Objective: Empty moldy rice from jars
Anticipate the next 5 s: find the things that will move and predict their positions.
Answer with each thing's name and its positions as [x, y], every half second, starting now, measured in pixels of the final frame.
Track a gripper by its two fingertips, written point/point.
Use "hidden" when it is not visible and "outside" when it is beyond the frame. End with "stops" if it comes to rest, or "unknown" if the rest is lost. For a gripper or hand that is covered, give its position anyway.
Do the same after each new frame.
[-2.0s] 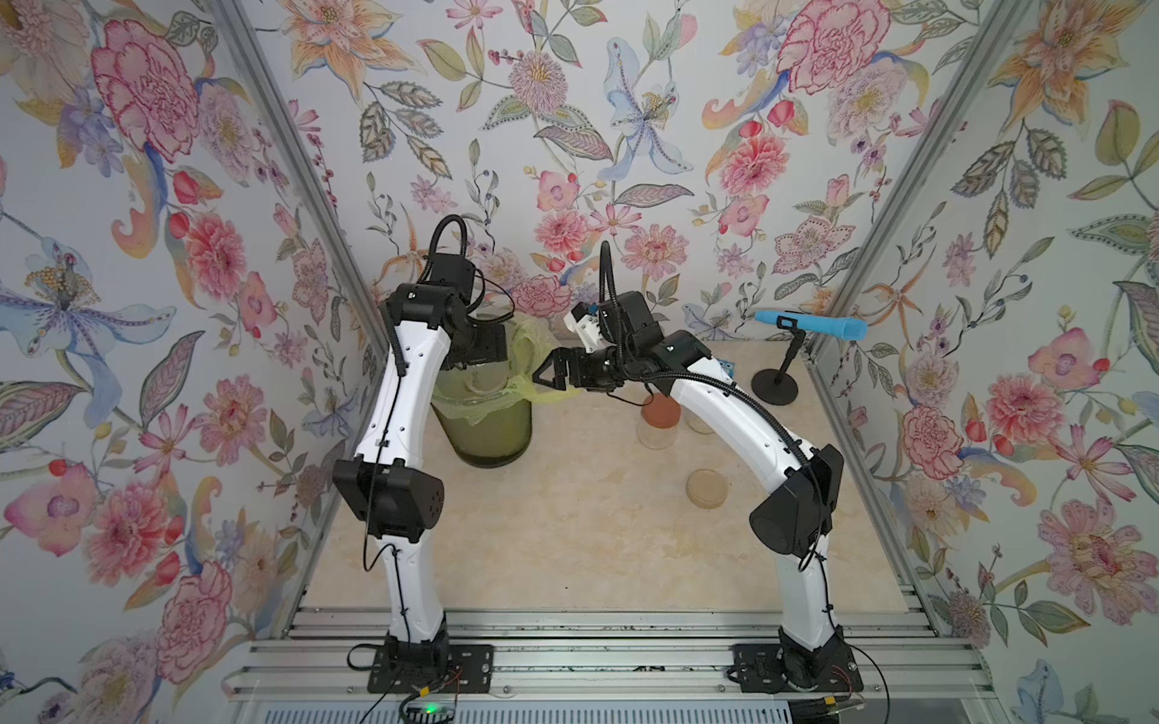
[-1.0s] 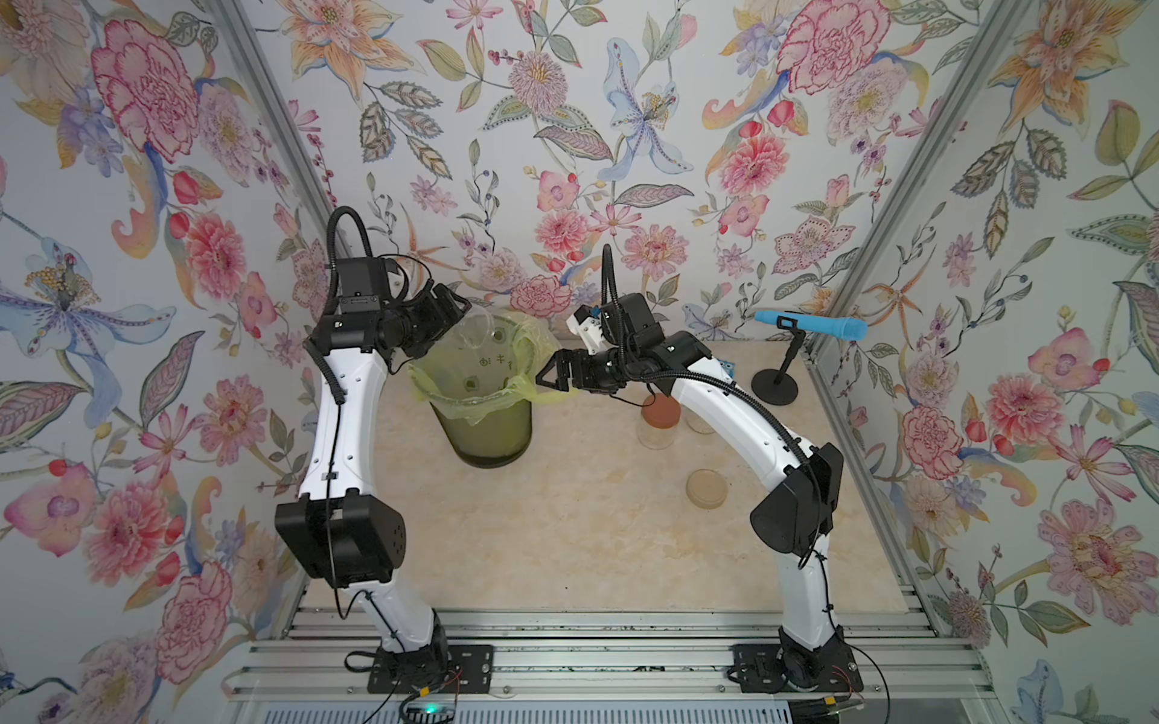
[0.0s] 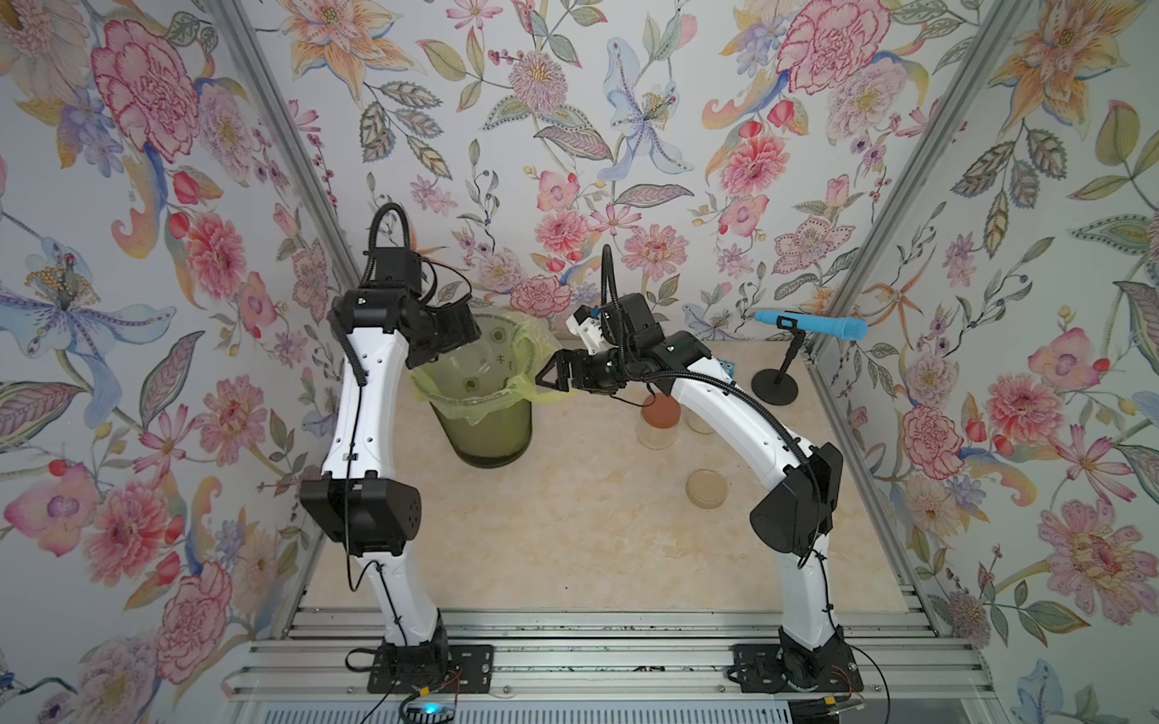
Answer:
clear glass jar: [471, 349] [474, 363] [469, 348] [463, 338] [459, 338] [473, 338] [492, 343] [508, 345] [518, 346] [525, 347] [539, 354]
robot's left gripper: [441, 351]/[480, 333] [442, 357]/[485, 346] [421, 343]/[462, 324] [444, 350]/[475, 332] [448, 341]/[480, 334] [457, 334]/[497, 338] [483, 334]/[524, 342] [496, 331]/[540, 341] [505, 330]/[550, 342] stops
robot's right gripper: [537, 380]/[572, 384] [540, 378]/[574, 383] [535, 357]/[568, 367] [532, 336]/[561, 361] [529, 325]/[553, 365] [521, 317]/[542, 361] [508, 315]/[528, 359] [510, 310]/[528, 356] [509, 312]/[526, 357] [514, 315]/[530, 355] [533, 326]/[551, 359]

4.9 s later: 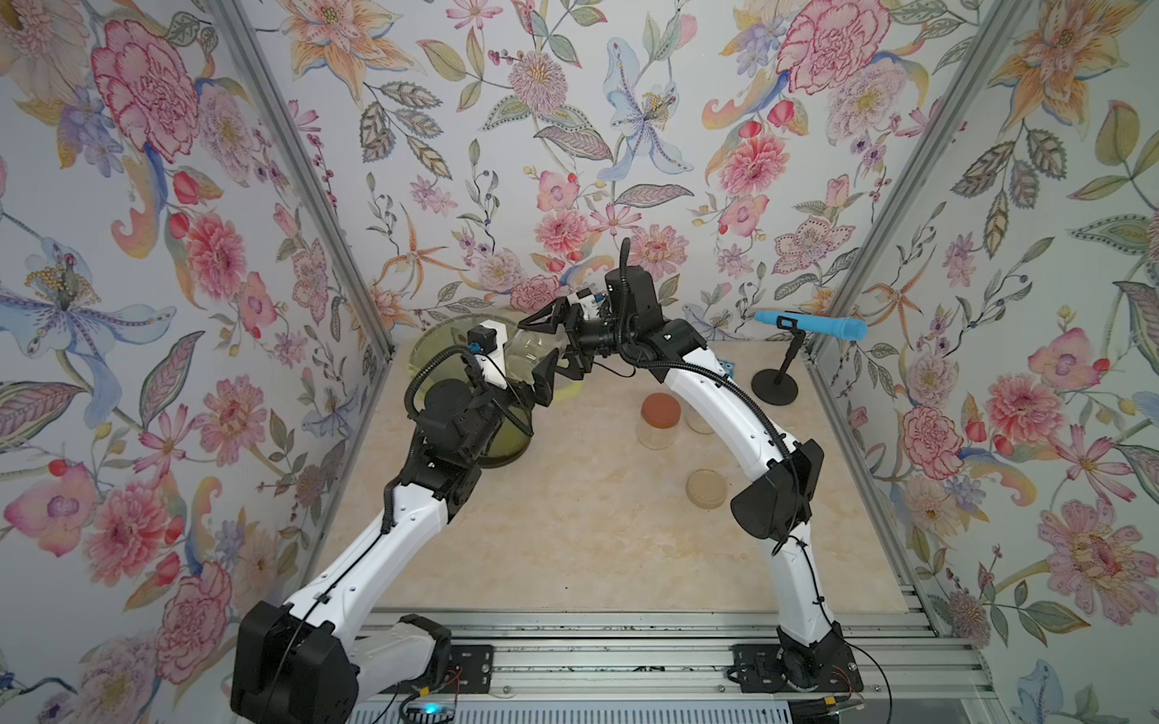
clear glass jar: [531, 351] [563, 362] [567, 389] [560, 437] [560, 462] [564, 487] [549, 502] [543, 503] stops
robot's left gripper: [508, 336]/[558, 351] [497, 334]/[549, 353] [487, 353]/[541, 373] [479, 395]/[531, 414] [473, 425]/[523, 442] [475, 437]/[524, 453] [474, 444]/[523, 461] [473, 449]/[521, 466] [475, 447]/[523, 463] [480, 441]/[528, 458] [486, 417]/[535, 435]
robot's right gripper: [521, 325]/[539, 360] [546, 337]/[569, 364] [546, 370]/[576, 384] [537, 429]/[573, 426] [534, 456]/[571, 446] [549, 484]/[588, 470] [532, 490]/[571, 477] [526, 496]/[564, 482] [519, 502]/[562, 485] [519, 507]/[560, 486] [519, 515]/[559, 488]

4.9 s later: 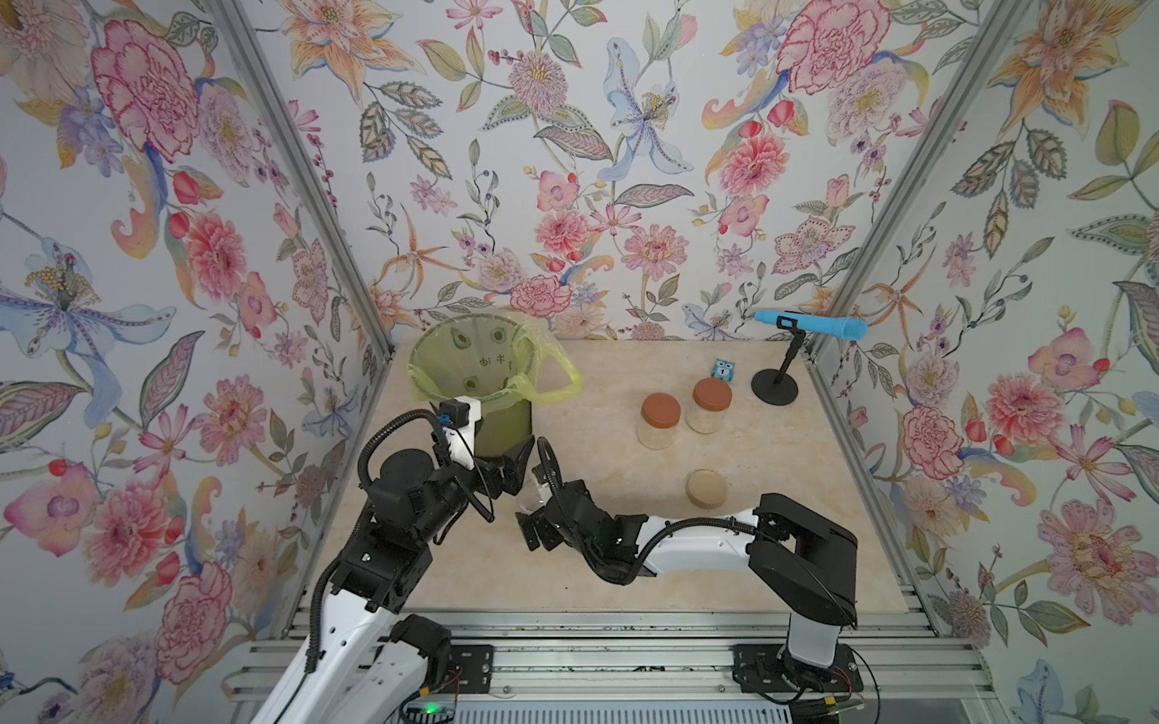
bin with yellow-green liner: [482, 389] [482, 389] [482, 389] [482, 389] [482, 389] [482, 389] [482, 389] [482, 389] [490, 389] [507, 389] [513, 391]
robot's left gripper: [485, 421]/[534, 439] [488, 395]/[538, 415] [504, 360]/[554, 384] [520, 329]/[569, 351] [538, 330]/[584, 349] [535, 313]/[583, 326] [522, 336]/[571, 345] [513, 379]/[560, 388] [497, 396]/[547, 404] [484, 406]/[535, 411] [473, 398]/[525, 402]
robot's right gripper: [518, 514]/[558, 488] [535, 504]/[573, 477] [567, 479]/[604, 461] [593, 420]/[634, 411] [617, 394]/[660, 392] [636, 402]/[679, 403] stops

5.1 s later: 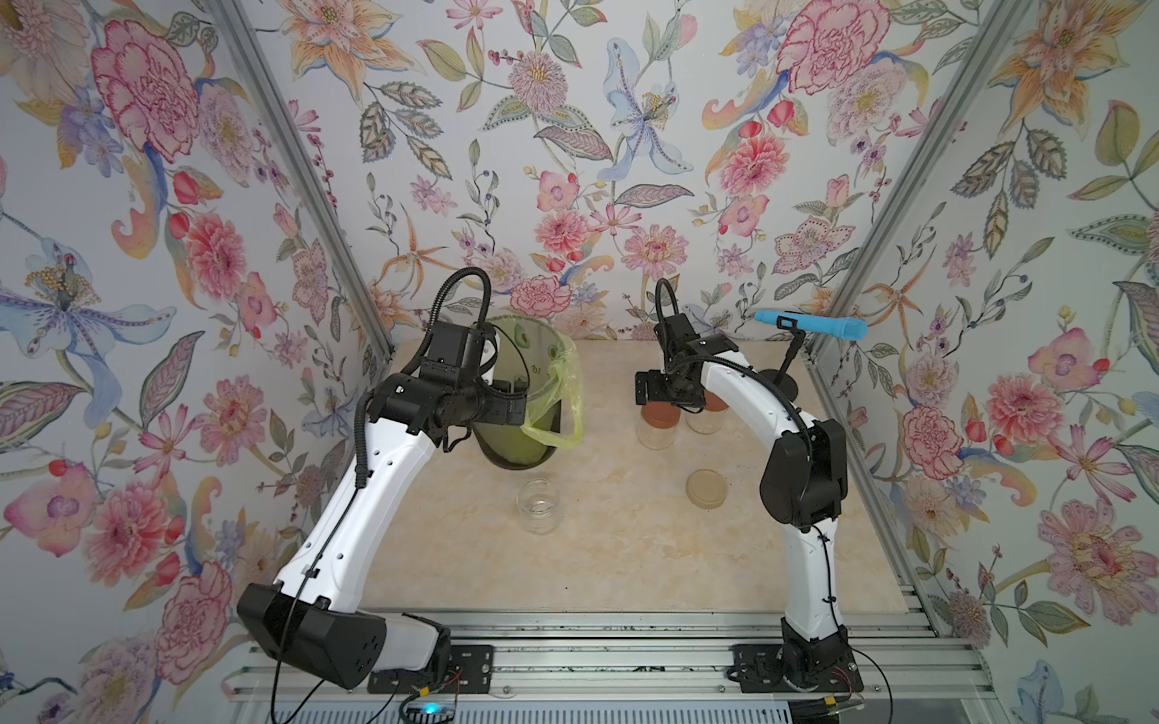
glass jar with rice: [657, 424] [657, 424] [657, 424] [657, 423] [657, 417] [654, 414] [645, 419] [636, 423] [617, 429] [606, 429] [597, 425]
red-brown jar lid: [661, 409] [661, 409] [661, 409] [661, 408] [663, 402] [663, 400] [659, 404] [654, 409] [637, 414] [626, 416] [617, 411]
robot's left gripper: [472, 395]/[524, 400] [465, 367]/[519, 372] [473, 349]/[527, 355] [487, 353]/[538, 361] [510, 360]/[556, 374] [551, 379]/[591, 407] [572, 404]/[608, 441] [583, 404]/[618, 447] [595, 403]/[626, 449] [594, 405]/[623, 445] [581, 404]/[614, 440]
robot's right gripper: [638, 400]/[680, 402] [637, 410]/[679, 409] [642, 422]/[677, 420] [640, 419]/[676, 416] [638, 420]/[676, 418] [636, 407]/[676, 406] [630, 404]/[670, 406] [615, 414]/[652, 418] [595, 421]/[628, 425] [581, 424]/[613, 427] [575, 426]/[610, 429]

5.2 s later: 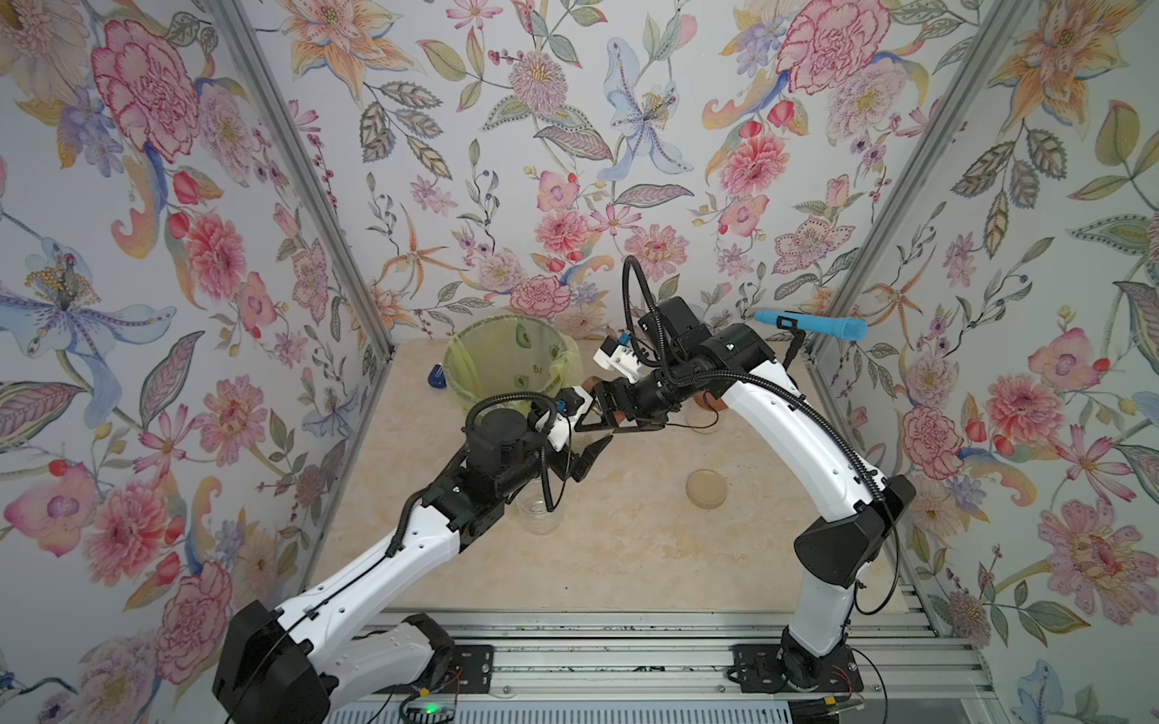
glass jar with rice: [594, 422] [583, 402] [583, 387] [589, 382] [592, 384] [592, 383] [592, 382] [592, 382] [594, 386] stops
red-brown jar lid: [614, 407] [598, 382] [597, 363] [602, 355] [605, 357] [605, 356] [605, 353] [612, 347] [628, 333] [637, 353] [644, 390]
robot's left gripper: [575, 402]/[609, 436] [568, 390]/[605, 420] [573, 367]/[612, 393] [574, 366]/[612, 389] [577, 369]/[614, 391] [577, 369]/[614, 391] [577, 368]/[613, 390] [582, 371]/[612, 390] [588, 376]/[614, 397] [586, 380]/[612, 401] [580, 384]/[607, 405]
robot's right gripper: [575, 428]/[611, 430] [579, 429]/[613, 428] [589, 397]/[617, 399] [608, 363]/[637, 370] [597, 346]/[625, 355] [584, 348]/[611, 356] [586, 348]/[609, 355] [589, 347]/[605, 350] [607, 329]/[622, 333] [618, 342]/[637, 346] [630, 390]/[654, 394]

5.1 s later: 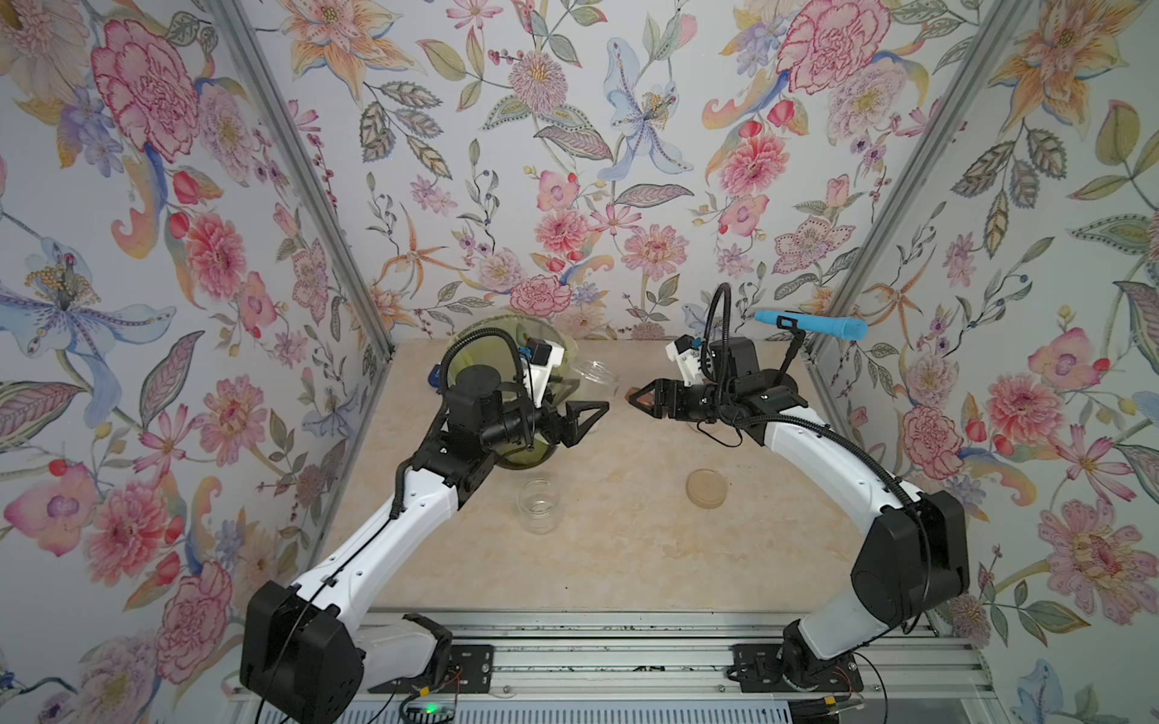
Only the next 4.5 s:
glass jar with rice: [585, 391] [583, 393] [576, 395] [568, 398] [564, 400] [557, 396] [544, 386] [531, 375] [521, 369] [516, 364]
red-brown jar lid: [645, 398] [652, 425] [658, 450] [660, 463] stops
robot's left gripper: [580, 384]/[607, 406] [576, 387]/[604, 408] [569, 389]/[598, 411] [558, 394]/[589, 417] [553, 395]/[585, 418] [544, 394]/[579, 416] [532, 382]/[570, 402] [514, 371]/[553, 390] [505, 369]/[543, 386] [504, 364]/[542, 377]
robot's right gripper: [631, 400]/[657, 404] [637, 427]/[666, 430] [639, 454]/[671, 456] [639, 462]/[672, 462] [640, 468]/[680, 467] [624, 443]/[663, 441] [607, 398]/[644, 399] [594, 358]/[628, 362] [557, 348]/[588, 355] [526, 350]/[555, 356]

